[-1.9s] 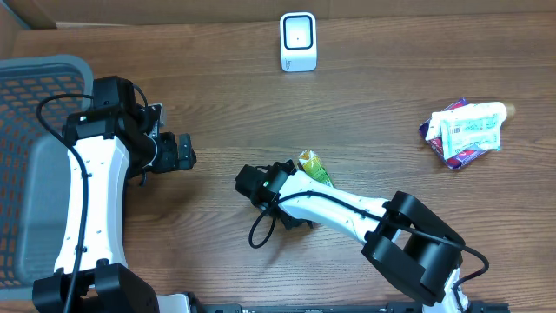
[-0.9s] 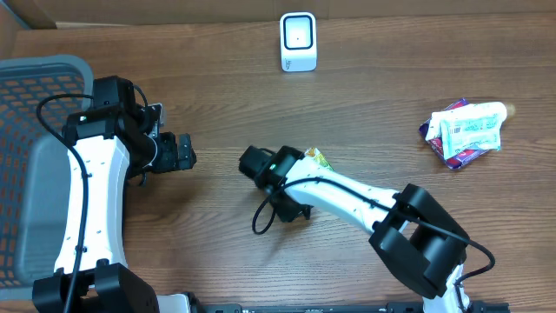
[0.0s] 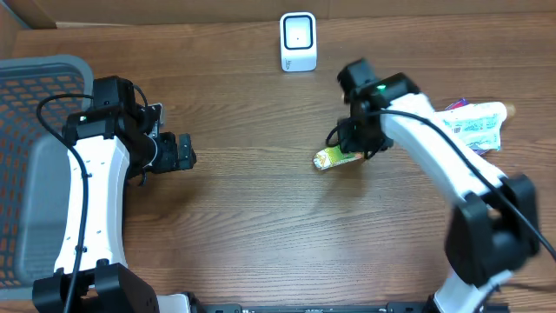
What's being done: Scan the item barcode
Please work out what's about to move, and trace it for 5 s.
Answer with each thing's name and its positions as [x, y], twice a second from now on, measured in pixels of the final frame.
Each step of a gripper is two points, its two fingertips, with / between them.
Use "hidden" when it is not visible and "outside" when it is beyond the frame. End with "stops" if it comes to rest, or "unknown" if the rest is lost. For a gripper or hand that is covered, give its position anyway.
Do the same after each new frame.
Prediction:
green snack packet: [343, 154] [343, 154] [343, 154] hidden [341, 145] [341, 143] hidden [339, 144] [338, 144] [337, 143] [330, 148]
robot's right gripper: [345, 147]/[364, 145] [312, 133]/[347, 155] [317, 141]/[343, 168] [313, 156]/[333, 172] [316, 150]/[335, 161] [315, 151]/[332, 160] [319, 169]/[334, 170] [322, 166]/[343, 169] [319, 157]/[337, 166] [329, 154]/[332, 155] [327, 172]/[344, 166]

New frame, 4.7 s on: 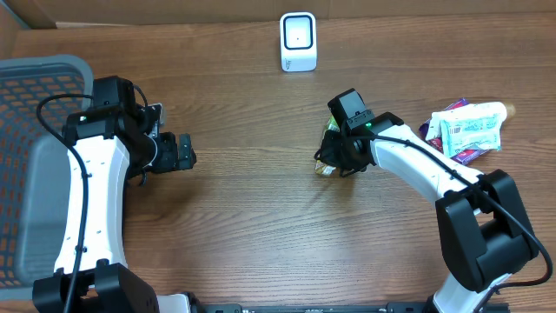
green snack packet: [331, 146] [330, 150] [329, 154] [329, 154] [329, 153] [327, 154] [314, 162] [314, 165] [314, 165] [314, 166] [308, 168]
robot's right gripper: [328, 159]/[331, 160] [328, 170]/[349, 161] [323, 161]/[341, 160] [327, 172]/[342, 174] [334, 174]/[335, 174] [337, 166]/[337, 166] [319, 173]/[327, 168] [308, 175]/[324, 168] [332, 155]/[350, 157] [334, 151]/[343, 153] [316, 165]/[321, 166]

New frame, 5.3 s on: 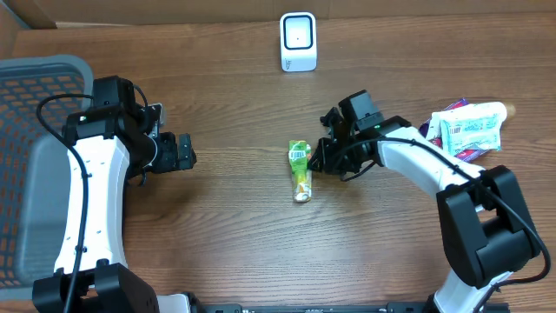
green snack packet: [300, 170] [295, 172] [293, 173] [283, 179] [273, 185] [265, 192] [276, 192] [305, 186] [318, 182] [332, 179] [332, 179]
robot's right gripper: [306, 169]/[310, 169] [296, 168]/[317, 172] [290, 164]/[305, 170] [283, 167]/[283, 167] [276, 170]/[297, 174] [268, 188]/[276, 189] [269, 191]/[269, 191] [318, 175]/[318, 175] [317, 178]/[317, 178] [320, 151]/[346, 151] [324, 187]/[348, 188]

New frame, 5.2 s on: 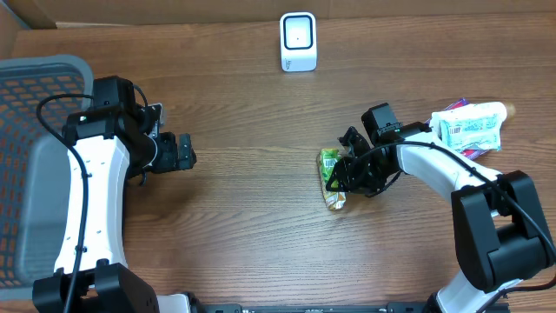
green snack packet: [332, 179] [334, 177] [342, 177] [348, 178] [344, 180] [342, 181] [346, 182] [351, 183] [329, 171] [297, 140] [274, 93]
robot's right gripper: [328, 189]/[341, 190] [341, 184]/[344, 184] [353, 185]/[355, 184] [325, 207]/[341, 197] [328, 181]/[366, 168] [333, 198]/[359, 191] [333, 198]/[358, 192] [347, 196]/[362, 192] [334, 187]/[345, 184] [287, 157]/[294, 155] [272, 112]/[274, 112]

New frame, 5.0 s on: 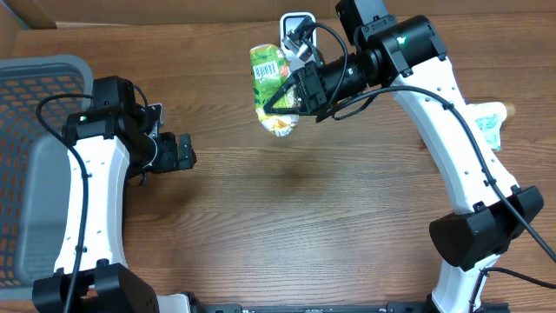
green snack packet: [273, 90] [284, 83] hidden hidden [330, 7] [322, 14] [318, 23] [316, 31] [355, 50] [456, 83] [491, 120]
robot's right gripper: [271, 111]/[274, 112] [284, 101]/[288, 100] [319, 38]/[326, 36] [318, 18]/[323, 14] [340, 13]/[343, 8] [333, 24]/[336, 19] [331, 24]/[334, 20] [330, 28]/[333, 24] [335, 36]/[341, 31] [504, 73]/[512, 75] [457, 119]/[473, 137]

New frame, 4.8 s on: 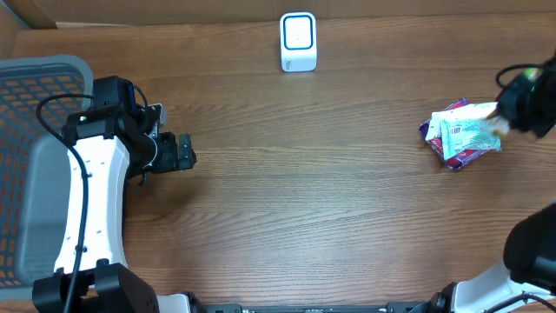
green snack packet: [516, 103] [491, 133] [492, 155] [493, 177] stops
light blue wipes packet: [470, 134] [466, 134] [463, 131] stops
robot's right gripper: [494, 115]/[500, 120] [446, 108]/[465, 133] [468, 66]/[495, 98] [488, 77]/[524, 103] [530, 154]/outside [536, 129]/outside [468, 134]/[532, 131] [425, 164]/[477, 159] [414, 177]/[461, 173] stops

